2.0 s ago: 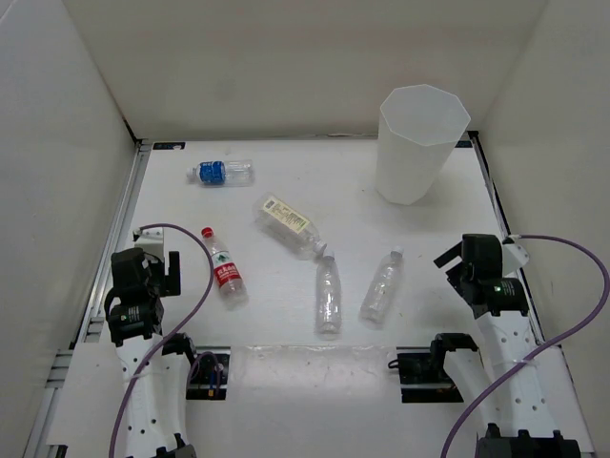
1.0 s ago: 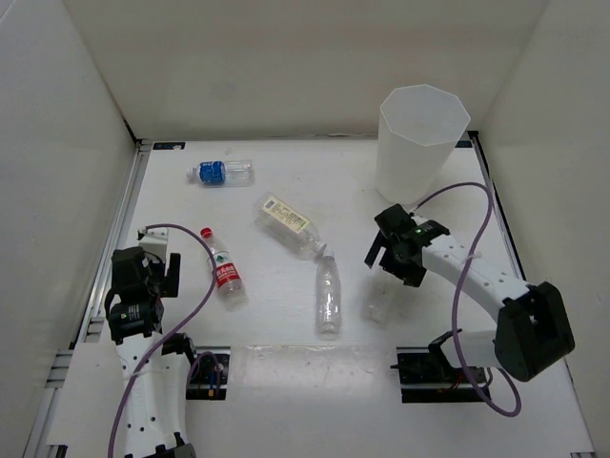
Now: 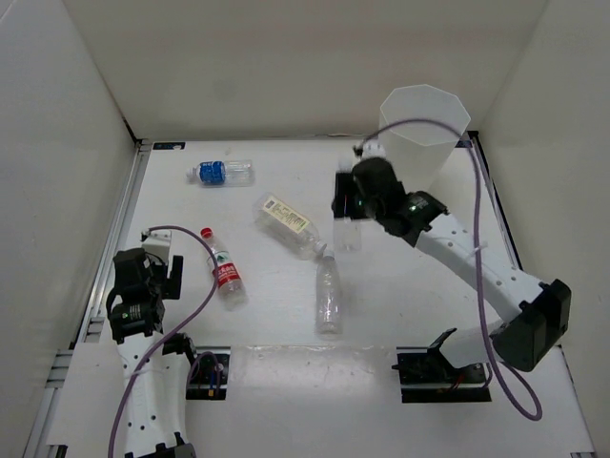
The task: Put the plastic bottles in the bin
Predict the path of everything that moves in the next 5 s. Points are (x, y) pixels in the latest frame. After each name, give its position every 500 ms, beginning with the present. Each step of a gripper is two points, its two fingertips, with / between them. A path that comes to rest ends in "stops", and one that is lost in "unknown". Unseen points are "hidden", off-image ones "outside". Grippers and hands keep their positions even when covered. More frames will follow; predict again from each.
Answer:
clear bottle with white cap: (347, 204) hidden hidden hidden (413, 160) (413, 160) (413, 160) hidden (413, 167) stops
red-label bottle: (224, 270) (224, 270) (224, 270) (224, 270) (224, 270) hidden (245, 240) (256, 165) (275, 126) (297, 132) (309, 135)
robot's left gripper: (132, 277)/(169, 280) (136, 275)/(171, 280) (155, 231)/(179, 255) (209, 245)/(194, 274) (237, 257)/(213, 279) (241, 258)/(232, 273) (251, 233)/(248, 250) (255, 150)/(267, 163) (282, 119)/(289, 128) (299, 122)/(300, 133) (307, 130)/(306, 140)
robot's right gripper: (335, 206)/(356, 205) (416, 47)/(439, 55) (417, 101)/(443, 109) (410, 92)/(442, 100) (408, 99)/(443, 106) (408, 112)/(443, 119) (409, 122)/(445, 129) (376, 146)/(408, 145) (310, 163)/(333, 150) (294, 156)/(312, 138) (284, 154)/(288, 149)

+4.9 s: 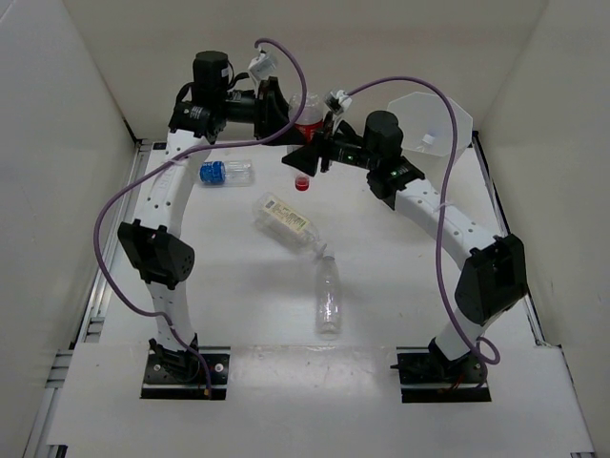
red-label bottle: (305, 138) (321, 124) (414, 54) hidden (424, 168) (424, 168) (424, 168) (424, 168) hidden hidden (424, 168)
clear bottle with white cap: (328, 294) (328, 294) (328, 294) (328, 294) (328, 294) (330, 294) (336, 294) (366, 215) (393, 134) hidden (406, 150)
robot's left gripper: (309, 130)/(307, 141) (290, 120)/(296, 134) (240, 136)/(265, 155) (212, 185)/(237, 207) (195, 207)/(220, 228) (170, 230)/(198, 247) (165, 239)/(194, 254) (155, 242)/(186, 253) (147, 249)/(180, 256) stops
robot's right gripper: (283, 157)/(291, 146) (293, 145)/(307, 136) (403, 45)/(429, 47) (415, 112)/(451, 116) (364, 126)/(404, 121) (310, 272)/(340, 260) (329, 297)/(345, 291) (340, 243)/(361, 237) (423, 64)/(448, 68) (411, 101)/(447, 103) (291, 179)/(314, 154)

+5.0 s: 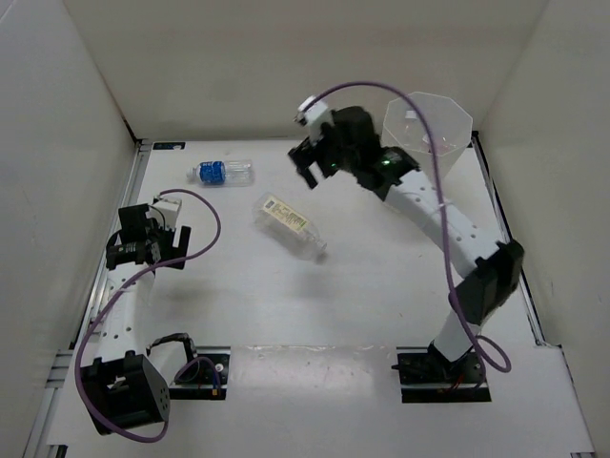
large cream-label bottle: (289, 226) (289, 227) (288, 228) (331, 120) hidden (423, 132) stops
blue-label bottle: (222, 173) (222, 173) (222, 173) (222, 173) (222, 173) (222, 173) (222, 173) (222, 173) (220, 172) hidden (257, 81)
robot's left gripper: (146, 251)/(179, 257) (142, 248)/(177, 251) (113, 289)/(149, 285) (102, 284)/(138, 277) (104, 270)/(139, 258) (159, 222)/(191, 230) (203, 174)/(217, 200) (225, 164)/(225, 191) (232, 164)/(228, 187) (233, 162)/(234, 181) (236, 81)/(256, 97)
robot's right gripper: (299, 170)/(324, 145) (276, 233)/(294, 212) (276, 232)/(291, 217) (297, 159)/(319, 149) (429, 40)/(461, 46) (411, 108)/(447, 111) (415, 94)/(456, 97) (412, 114)/(452, 112) (410, 115)/(450, 109) (408, 117)/(448, 111) (374, 151)/(407, 140)

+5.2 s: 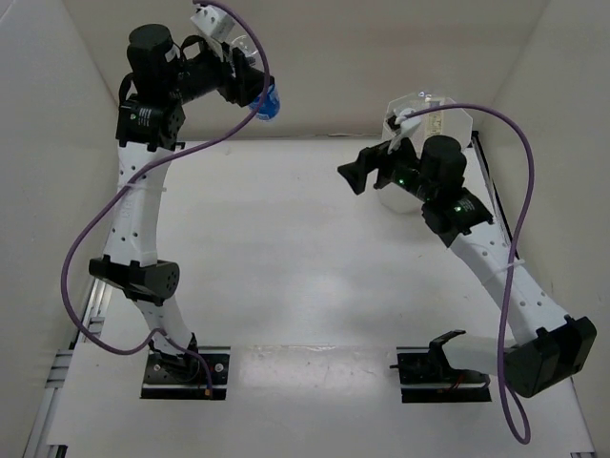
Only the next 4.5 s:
blue-label bottle: (257, 81) (299, 118) (318, 135) (376, 96) (448, 50) hidden (459, 122) stops
robot's left gripper: (258, 61)/(275, 78) (320, 111)/(327, 122) (324, 118)/(332, 131) (274, 78)/(305, 99) (209, 173)/(240, 188) (188, 183)/(221, 196) (179, 188)/(212, 200) (181, 188)/(214, 200) (155, 221)/(190, 228) (136, 248)/(171, 247)
robot's right gripper: (340, 166)/(368, 149) (303, 159)/(327, 136) (302, 156)/(318, 144) (341, 99)/(365, 92) (437, 102)/(462, 105) (437, 125)/(464, 131) (427, 132)/(463, 138) (439, 122)/(479, 129) (495, 194)/(527, 220) (473, 229)/(498, 257)

